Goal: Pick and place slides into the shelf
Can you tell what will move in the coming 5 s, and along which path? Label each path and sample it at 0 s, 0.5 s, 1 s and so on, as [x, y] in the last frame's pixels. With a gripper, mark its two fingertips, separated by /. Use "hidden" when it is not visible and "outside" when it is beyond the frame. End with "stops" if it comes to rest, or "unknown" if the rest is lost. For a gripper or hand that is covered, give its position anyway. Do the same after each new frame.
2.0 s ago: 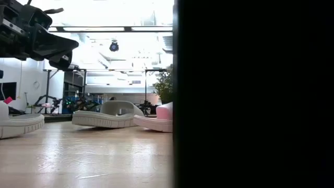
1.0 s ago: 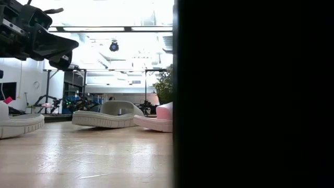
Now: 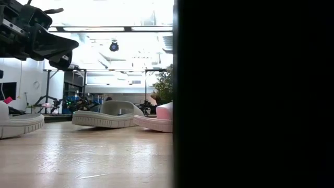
robot's left gripper: [77, 52]/[77, 52] [77, 52]/[77, 52] [77, 53]/[77, 53] [77, 53]/[77, 53] [79, 49]/[79, 49] [81, 28]/[81, 28] [85, 22]/[85, 22] [91, 37]/[91, 37] [96, 45]/[96, 45] [104, 39]/[104, 39] [109, 35]/[109, 35]
robot's right gripper: [260, 52]/[260, 52] [260, 52]/[260, 52] [260, 52]/[260, 52] [260, 52]/[260, 52] [260, 52]/[260, 52] [260, 52]/[259, 52] [259, 52]/[259, 52] [259, 48]/[259, 48] [254, 44]/[254, 44] [234, 57]/[235, 60] [217, 60]/[223, 76]

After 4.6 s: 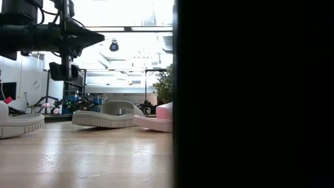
pink slide sandal: [175, 116] [175, 116] [175, 116] [175, 116] [175, 116] [175, 116] [175, 116] [175, 116] [173, 114] [178, 107] [187, 98]
robot's left gripper: [105, 39]/[105, 39] [109, 34]/[109, 34] [110, 27]/[110, 27] [109, 23]/[109, 23] [109, 22]/[109, 22] [109, 22]/[109, 22] [111, 19]/[111, 19] [112, 16]/[112, 16] [112, 16]/[112, 16] [115, 27]/[115, 27] [117, 36]/[117, 36]
robot's right gripper: [231, 59]/[232, 64] [214, 62]/[221, 79] [196, 76]/[205, 94] [190, 84]/[199, 101] [190, 92]/[199, 108] [190, 92]/[199, 108] [186, 94]/[195, 110] [167, 99]/[176, 115] [172, 106]/[173, 108] [178, 106]/[178, 106] [197, 93]/[197, 93]

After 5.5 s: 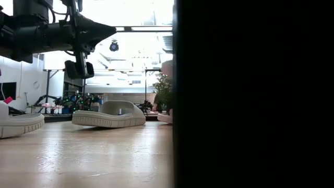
pink slide sandal: [192, 65] [198, 33] hidden hidden hidden hidden hidden hidden hidden hidden hidden
robot's right gripper: [206, 62]/[206, 62] [215, 35]/[215, 35] [240, 18]/[240, 18] outside outside outside outside outside outside stops

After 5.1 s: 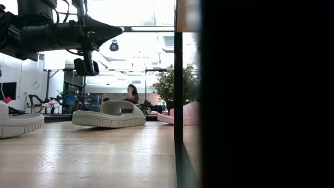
robot's left gripper: [123, 33]/[123, 33] [123, 29]/[123, 29] [122, 27]/[122, 27] stops

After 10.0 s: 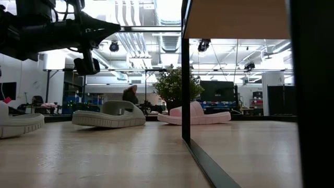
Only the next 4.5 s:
robot's right gripper: outside outside [224, 10]/[224, 13] [215, 39]/[217, 46] [213, 58]/[218, 69] [206, 76]/[212, 87] [193, 87]/[199, 97] [194, 96]/[201, 105] [194, 100]/[201, 109] [193, 99]/[199, 109]

